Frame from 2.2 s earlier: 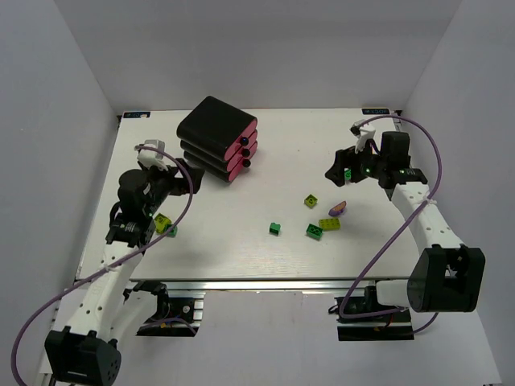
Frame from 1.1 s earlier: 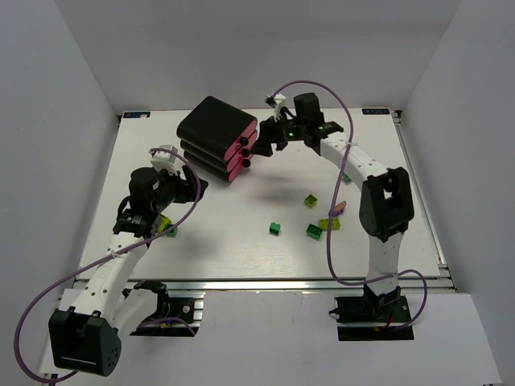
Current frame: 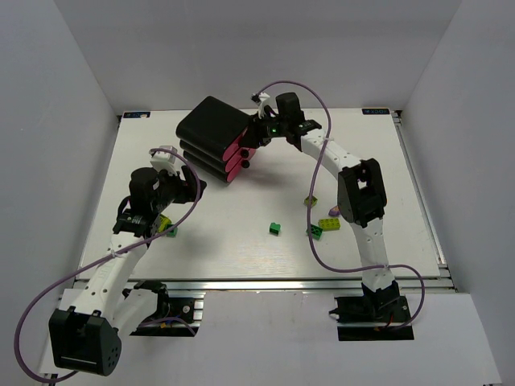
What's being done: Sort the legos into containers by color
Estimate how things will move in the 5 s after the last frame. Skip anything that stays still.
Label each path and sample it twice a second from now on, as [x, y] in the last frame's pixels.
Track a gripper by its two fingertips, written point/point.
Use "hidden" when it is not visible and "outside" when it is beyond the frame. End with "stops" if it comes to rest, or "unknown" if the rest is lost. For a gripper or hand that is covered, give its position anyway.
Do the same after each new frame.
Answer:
pink drawer with black knob: [228, 132] [240, 141] [247, 145] stops
small green square brick: [171, 231] [171, 231] [171, 231] hidden hidden [190, 220] [220, 160] [244, 147] [257, 154] stops
robot's left gripper: [187, 182]/[205, 183] [193, 196]/[206, 191] [181, 227]/[193, 208] [175, 243]/[186, 224] [172, 235]/[180, 221] [179, 230]/[184, 223] [214, 163]/[222, 160] [249, 144]/[258, 144] [241, 140]/[259, 141] [196, 163]/[216, 165] [182, 190]/[200, 190]
robot's right gripper: [239, 145]/[243, 141] [256, 156]/[261, 152] [264, 170]/[273, 160] [289, 195]/[296, 182] [299, 204]/[304, 191] [305, 207]/[308, 196] [310, 212]/[312, 206] [305, 213]/[311, 199] [294, 218]/[300, 197] [277, 237]/[281, 216] [272, 230]/[273, 224]

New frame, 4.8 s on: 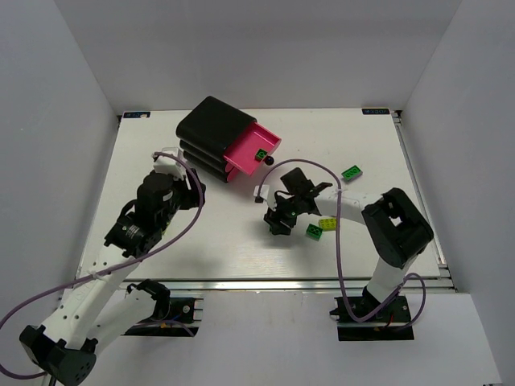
green rectangular brick: [314, 232] [314, 232] [314, 232] [314, 232] [314, 232] [314, 232] [320, 237] [331, 262] stops
long lime brick: [329, 224] [329, 224] [329, 224] [329, 224] [329, 224] [329, 224] [342, 221] [410, 203] [410, 203] hidden hidden
robot's left gripper: [183, 185]/[204, 185] [190, 197]/[193, 198] [189, 196]/[203, 197] [198, 197]/[211, 200] [209, 200]/[218, 204] [208, 200]/[219, 204] [208, 200]/[219, 204] [208, 200]/[218, 204] [213, 201]/[228, 209] [255, 227]/[269, 232] [300, 251]/[323, 259]
robot's right gripper: [272, 233]/[275, 220] [261, 204]/[262, 197] [236, 151]/[239, 145] [245, 158]/[253, 143] [294, 218]/[300, 202] [302, 232]/[310, 216] [310, 230]/[313, 224] [292, 204]/[298, 192] [310, 214]/[321, 197] [338, 201]/[355, 196] [346, 188]/[369, 190]

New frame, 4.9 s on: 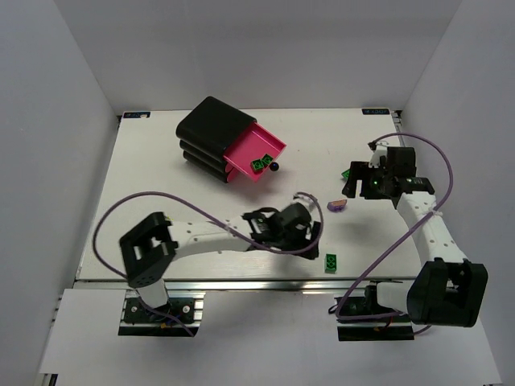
green rectangular brick: [331, 263] hidden hidden hidden hidden hidden [265, 150] stops
flat green lego plate: [352, 173] [352, 173] [352, 173] [352, 173] [352, 173] [352, 173] [352, 173] [352, 173] [352, 173] [350, 169] [331, 157]
robot's left gripper: [296, 247]/[318, 254] [319, 263]/[344, 273] [325, 259]/[334, 262] [294, 243]/[303, 246] [267, 157]/[278, 160] [241, 139]/[262, 144] [245, 151]/[261, 156] [227, 169]/[249, 179] [228, 167]/[251, 179] [230, 168]/[252, 180] [244, 173]/[263, 187]
robot's right gripper: [344, 191]/[366, 192] [357, 184]/[379, 188] [359, 187]/[380, 190] [358, 188]/[378, 190] [352, 192]/[370, 190] [352, 194]/[369, 187] [355, 188]/[365, 177] [353, 178]/[351, 158] [354, 183]/[348, 164] [349, 175]/[346, 167] [332, 163]/[332, 156]

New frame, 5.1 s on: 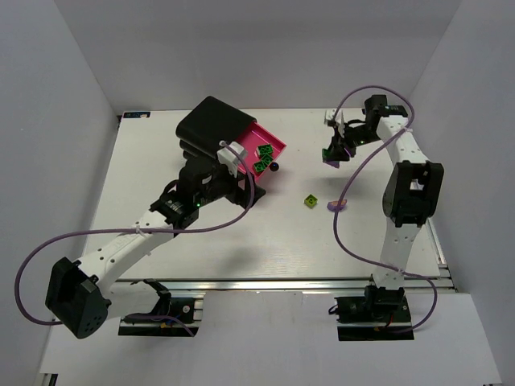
flat green lego plate: [329, 155] [308, 150] [302, 156] [297, 159] [292, 161] [291, 162] [296, 149] [269, 137] [253, 149] [252, 157] [252, 158]
purple brick: [332, 162] [304, 159] [298, 166] [293, 169] [287, 170] [283, 172] [272, 170] [236, 192] hidden [220, 235] [220, 235]
robot's left gripper: [247, 176]/[265, 191] [260, 170]/[275, 189] [280, 164]/[290, 180] [290, 166]/[295, 182] [293, 169]/[296, 174] [289, 169]/[292, 175] [274, 166]/[279, 171] [231, 195]/[240, 197] [214, 224]/[224, 226] [207, 223]/[227, 226] [209, 208]/[209, 208]
robot's right gripper: [326, 159]/[327, 152] [302, 150]/[303, 146] [298, 154]/[296, 152] [293, 156]/[291, 154] [287, 160]/[285, 156] [288, 161]/[285, 157] [294, 148]/[294, 144] [264, 135]/[268, 131] [245, 153]/[250, 148] [250, 151]/[260, 138] [290, 156]/[290, 156]

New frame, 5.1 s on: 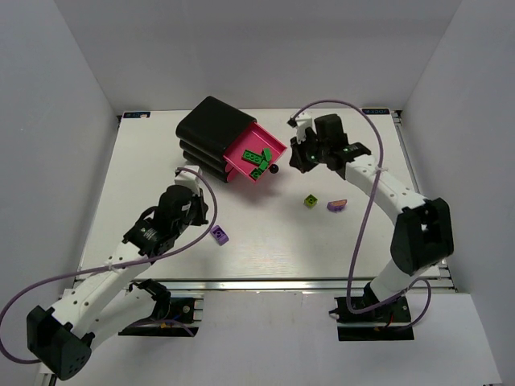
pink drawer with black knob: [254, 152] [253, 151] [245, 145] [231, 136] [226, 133] stops
pink drawer with black knob: [229, 144] [229, 144] [229, 144] [228, 144] [227, 144] [227, 144] [227, 144] [227, 144] [238, 153] stops
small green square brick: [263, 166] [262, 165] [252, 155] [237, 143] hidden hidden hidden hidden hidden hidden hidden
small green square brick: [256, 174] [255, 173] [245, 163] [229, 150] hidden hidden hidden hidden hidden hidden hidden
green rectangular brick: [266, 155] [265, 154] [257, 147] [242, 136] hidden hidden hidden hidden hidden hidden hidden
flat green lego plate: [252, 158] [251, 157] [242, 149] [229, 141] hidden hidden hidden hidden hidden hidden hidden
robot's left gripper: [206, 206]/[206, 206] [199, 204]/[203, 204] [199, 204]/[203, 204] [198, 205]/[210, 206] [199, 204]/[212, 205] [181, 206]/[203, 205] [174, 207]/[197, 205] [174, 209]/[198, 206] [172, 211]/[197, 208] [156, 219]/[181, 211] [148, 219]/[169, 205]
robot's right gripper: [290, 164]/[290, 164] [277, 163]/[277, 163] [266, 152]/[266, 152] [248, 140]/[248, 140] [242, 138]/[242, 138] [246, 155]/[255, 148] [239, 163]/[248, 157] [237, 156]/[241, 154] [250, 168]/[257, 162] [263, 181]/[273, 173] [284, 198]/[293, 187]

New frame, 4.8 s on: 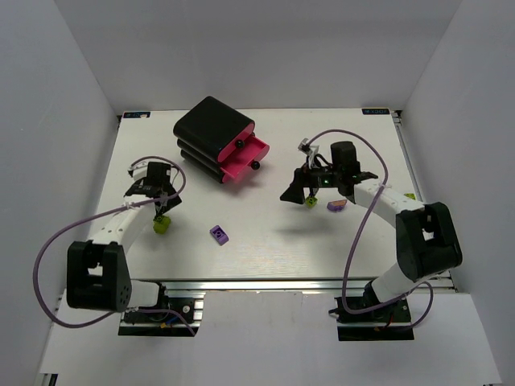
lime brick: [162, 221] [164, 222] [170, 218] [200, 186] hidden hidden hidden [239, 166] stops
robot's left gripper: [146, 217]/[169, 205] [155, 223]/[173, 209] [162, 219]/[169, 213] [207, 177]/[214, 177] [242, 162]/[250, 167] [232, 154]/[240, 158] [230, 152]/[246, 160] [226, 140]/[240, 144] [176, 200]/[204, 199] [170, 217]/[196, 209] [161, 221]/[183, 206]
robot's right gripper: [280, 197]/[290, 186] [294, 198]/[302, 187] [303, 200]/[312, 188] [316, 189]/[316, 189] [319, 189]/[319, 189] [319, 188]/[319, 188] [314, 195]/[326, 183] [304, 202]/[318, 187] [307, 202]/[313, 194] [281, 176]/[285, 168] [243, 160]/[248, 153]

